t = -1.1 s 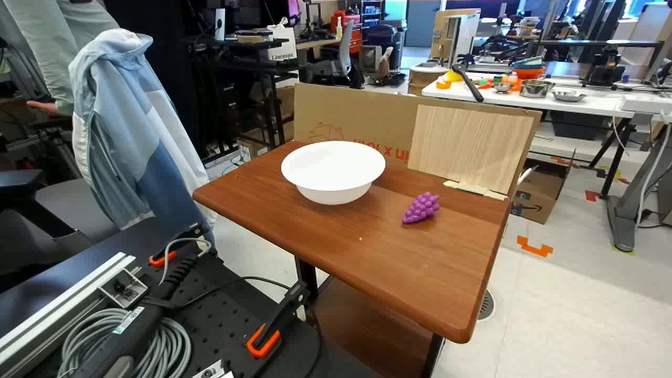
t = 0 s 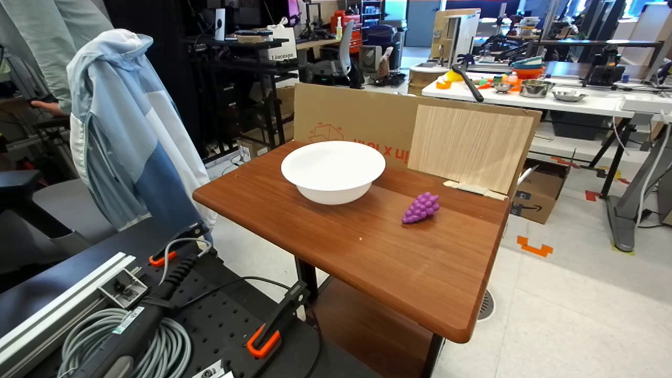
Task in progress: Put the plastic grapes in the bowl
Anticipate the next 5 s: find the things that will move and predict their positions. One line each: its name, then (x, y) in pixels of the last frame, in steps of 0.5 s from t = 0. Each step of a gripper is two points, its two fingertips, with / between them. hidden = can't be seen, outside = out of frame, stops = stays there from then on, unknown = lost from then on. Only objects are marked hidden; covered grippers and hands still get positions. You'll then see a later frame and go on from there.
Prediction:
gripper: outside outside (354, 24)/(310, 21) (401, 46)/(362, 30) outside (384, 64)/(353, 47) (383, 68)/(354, 50) (431, 146)/(405, 121) (459, 195)/(428, 170) (470, 204)/(440, 181) (453, 197)/(428, 176)

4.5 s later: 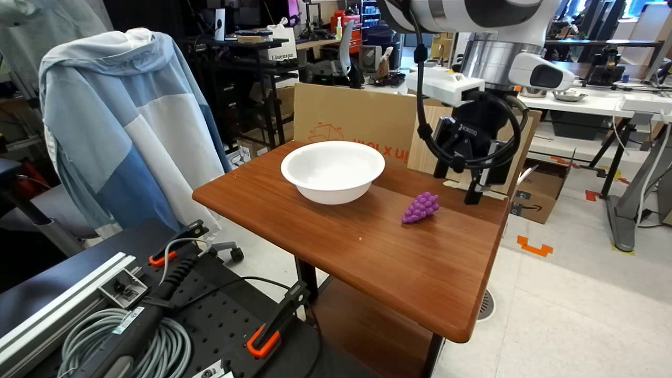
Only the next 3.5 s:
purple plastic grapes: (421, 208) (421, 208) (421, 208) (421, 208) (423, 209) (410, 170) (367, 109) (342, 134)
gripper: (470, 203)/(440, 180) (455, 199)/(430, 178) (434, 192)/(413, 173) (437, 211)/(418, 192) (436, 222)/(427, 211) (427, 189)/(418, 179) (383, 112)/(374, 104) (356, 140)/(349, 132)

